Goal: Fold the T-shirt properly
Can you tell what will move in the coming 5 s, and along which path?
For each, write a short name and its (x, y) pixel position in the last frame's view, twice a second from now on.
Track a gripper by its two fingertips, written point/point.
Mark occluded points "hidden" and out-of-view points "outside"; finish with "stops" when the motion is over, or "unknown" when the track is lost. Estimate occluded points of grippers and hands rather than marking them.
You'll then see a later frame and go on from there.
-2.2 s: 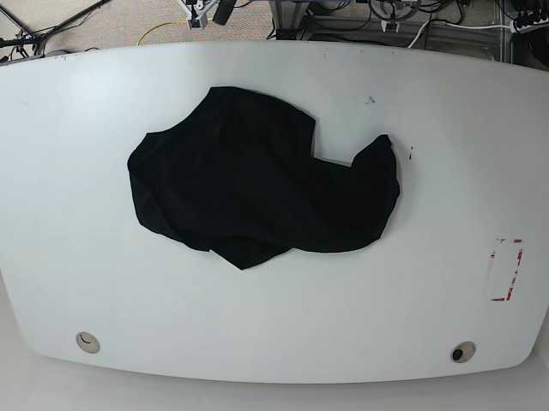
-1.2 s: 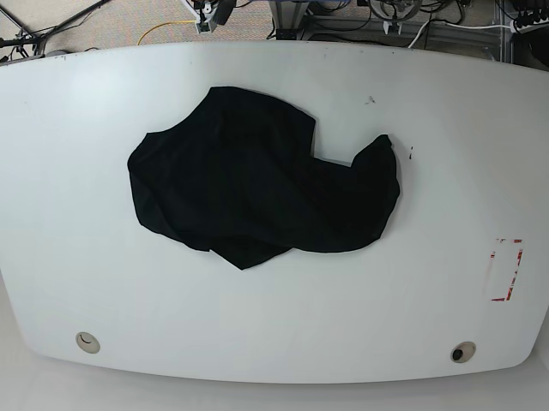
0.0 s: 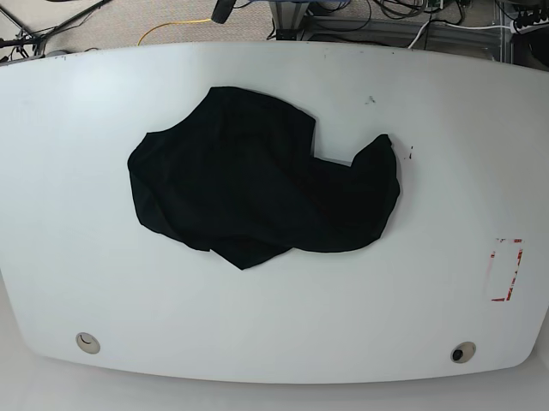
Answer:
black T-shirt: (256, 182) (256, 182) (256, 182) (256, 182) (256, 182) (256, 182) (256, 182) (254, 179) (248, 173) (243, 167) (243, 167)
robot's left gripper: outside (479, 8)/(447, 8) (495, 58)/(462, 60) (475, 110)/(437, 107) (478, 145)/(434, 140) (471, 147)/(427, 140) (471, 146)/(427, 140) (471, 139)/(427, 132) (440, 157)/(396, 148) (413, 163)/(371, 153) (389, 143)/(350, 131)
robot's right gripper: outside outside (221, 8)/(209, 11) (232, 63)/(206, 66) (229, 95)/(209, 90) (208, 97)/(193, 88) (230, 112)/(216, 102) (236, 108)/(231, 105) (217, 94)/(215, 94) (205, 92)/(204, 91) (204, 94)/(203, 94)

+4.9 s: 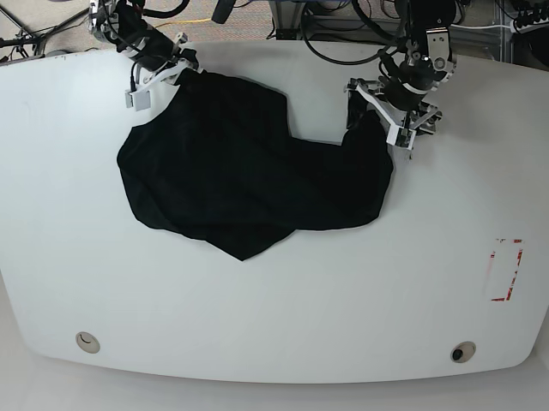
black T-shirt: (243, 167) (243, 168) (252, 160) (275, 174) (298, 189) (308, 232) (308, 296) (306, 339) (293, 298) (284, 226) (287, 195)
robot's left gripper: (393, 144)/(354, 133) (370, 136)/(366, 134) (430, 138)/(428, 137) (490, 180)/(487, 179) (525, 219)/(523, 218) (517, 275)/(514, 274) (538, 323)/(535, 323) outside (543, 345)/(541, 345) (504, 225)/(502, 224) (507, 140)/(505, 139)
robot's right gripper: (204, 93)/(203, 93) (204, 95)/(203, 95) (155, 107)/(154, 107) (130, 140)/(129, 140) (130, 174)/(129, 174) (124, 238)/(122, 238) (106, 310)/(105, 310) (59, 409)/(57, 409) (70, 342)/(69, 343) (107, 215)/(106, 215) (118, 123)/(116, 123)

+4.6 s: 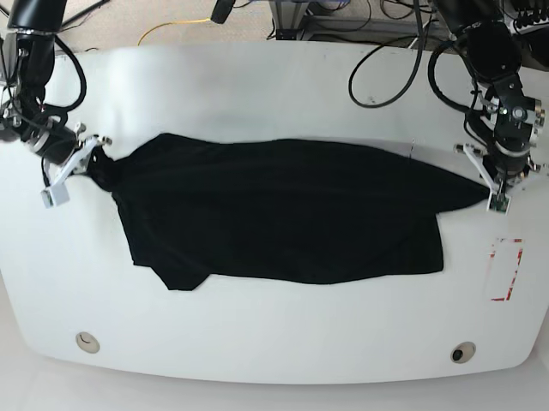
black T-shirt: (283, 210) (287, 192) (292, 173) (293, 166) (293, 166) (293, 166) (291, 194) (288, 222) (286, 250) (313, 323) (314, 351)
robot's left gripper: (501, 201)/(499, 201) (507, 138)/(505, 137) (505, 146)/(503, 145) (505, 147)/(503, 146) (504, 148)/(502, 147) (502, 151)/(500, 150) (494, 164)/(492, 163) (488, 239)/(486, 239) (522, 333)/(519, 333) (547, 401)/(544, 401) outside
robot's right gripper: (114, 190)/(113, 190) (121, 123)/(119, 123) (139, 148)/(131, 147) (160, 126)/(140, 123) (181, 98)/(165, 92) (184, 99)/(181, 98) (177, 100)/(176, 101) (135, 176)/(134, 177) (116, 267)/(114, 267) (94, 357)/(92, 357) outside

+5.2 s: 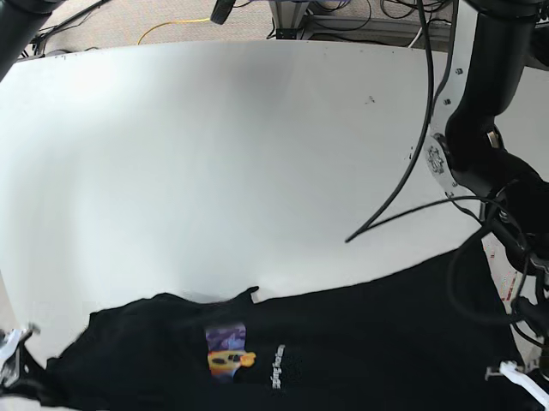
black T-shirt: (313, 353) (288, 275) (271, 203) (287, 181) (288, 191) stops
robot's left gripper: outside (495, 317)/(492, 316) (496, 189)/(494, 189) (497, 114)/(495, 113) (500, 156)/(498, 155) (488, 163)/(486, 163) (492, 186)/(462, 173) (510, 216)/(474, 200) (537, 216)/(498, 204) (510, 196)/(471, 183) (490, 162)/(456, 150)
robot's right gripper: outside (87, 261)/(86, 262) (122, 157)/(121, 157) (138, 107)/(136, 108) (146, 133)/(145, 133) (145, 158)/(143, 158) (151, 158)/(127, 162) (152, 128)/(129, 129) (181, 117)/(160, 117) (210, 103)/(190, 105) (201, 100)/(198, 100)

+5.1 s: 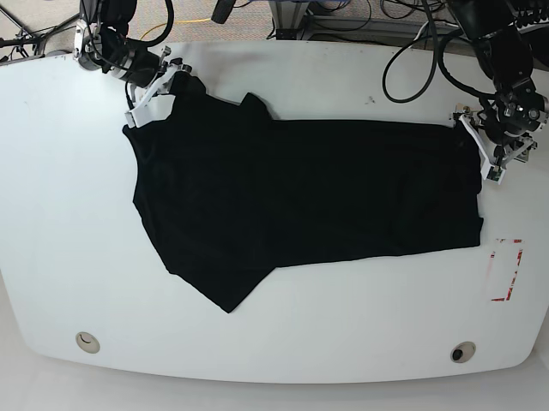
black T-shirt: (290, 194) (291, 195) (293, 196) (294, 195) (297, 192) (296, 190) (293, 189) (293, 189) (295, 189) (298, 187) (295, 170)
robot's left gripper: (492, 160)/(458, 149) (494, 162)/(460, 150) (491, 160)/(458, 148) (494, 158)/(461, 145) (498, 159)/(464, 145) (498, 160)/(464, 146) (505, 164)/(471, 154) (495, 154)/(462, 144) (479, 138)/(465, 133) (480, 135)/(472, 132) (495, 126)/(487, 123)
robot's right gripper: (200, 100)/(199, 100) (205, 117)/(204, 117) (200, 172)/(199, 172) (164, 201)/(154, 201) (158, 150)/(132, 156) (168, 132)/(136, 141) (155, 135)/(152, 135) (157, 134)/(154, 135) (160, 134)/(157, 135) (159, 134)/(156, 135) (154, 114)/(152, 115)

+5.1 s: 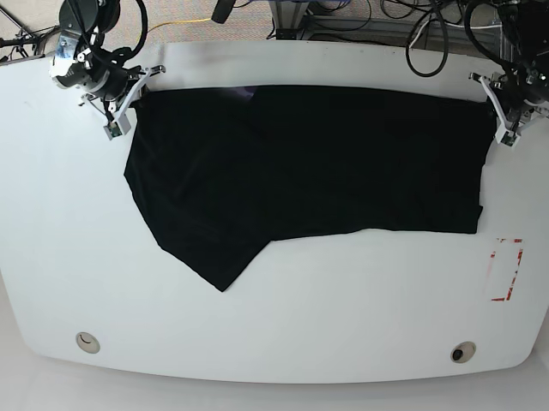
black T-shirt: (294, 167) (288, 158) (285, 153) (286, 154) (288, 152) (292, 149) stops
robot's left gripper: (496, 121)/(488, 117) (503, 107)/(495, 103) (498, 140)/(483, 133) (505, 126)/(477, 116) (490, 111)/(484, 109) (507, 108)/(484, 99) (514, 130)/(488, 120) (515, 135)/(489, 124) (514, 134)/(488, 124) (516, 148)/(490, 137) (535, 192)/(497, 188)
robot's right gripper: (149, 108)/(146, 109) (143, 92)/(140, 93) (149, 88)/(135, 94) (150, 95)/(136, 100) (152, 93)/(140, 98) (146, 95)/(102, 109) (128, 147)/(83, 154) (139, 205)/(102, 209) (172, 232)/(139, 235) (193, 230)/(167, 233) (190, 231)/(188, 231)

